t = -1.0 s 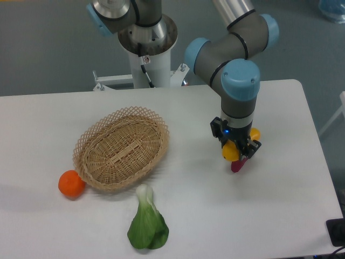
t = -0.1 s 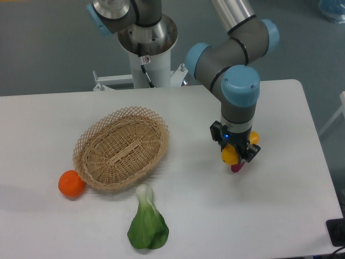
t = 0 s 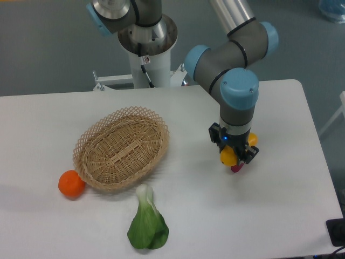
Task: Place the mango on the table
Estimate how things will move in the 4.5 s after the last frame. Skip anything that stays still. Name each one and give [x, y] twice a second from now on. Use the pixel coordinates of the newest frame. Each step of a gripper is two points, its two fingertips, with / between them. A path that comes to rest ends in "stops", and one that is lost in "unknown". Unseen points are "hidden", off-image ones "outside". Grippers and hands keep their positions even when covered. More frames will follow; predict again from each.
yellow mango: [239, 149] [225, 158] [211, 172] [201, 187] [200, 180] [199, 182] [198, 186] stops
gripper: [228, 161]/[222, 157] [214, 169]/[208, 166] [204, 184]/[197, 180] [197, 200]/[188, 196] [194, 187]/[186, 182] [199, 193]/[185, 186] [208, 195]/[183, 182] [229, 186]/[202, 175] [245, 179]/[218, 166] [253, 174]/[227, 159]

